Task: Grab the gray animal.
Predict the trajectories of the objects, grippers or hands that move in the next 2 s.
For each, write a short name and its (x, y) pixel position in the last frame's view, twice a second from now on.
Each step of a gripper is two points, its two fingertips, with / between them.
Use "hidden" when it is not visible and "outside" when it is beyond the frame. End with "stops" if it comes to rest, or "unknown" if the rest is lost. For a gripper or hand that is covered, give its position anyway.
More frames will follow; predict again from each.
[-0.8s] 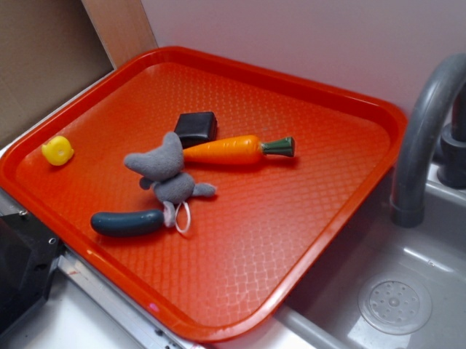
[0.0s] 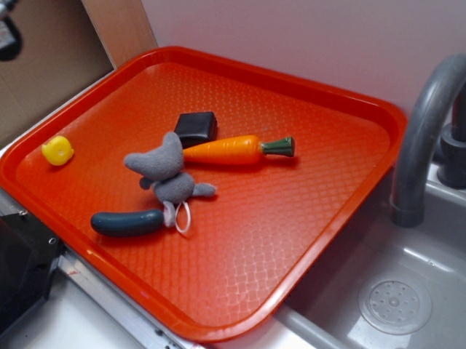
robot's right gripper: outside/(18, 44) (81, 89)/(115, 95) (133, 134)/(169, 149) (155, 163)/(188, 180) (151, 161)/(174, 178)

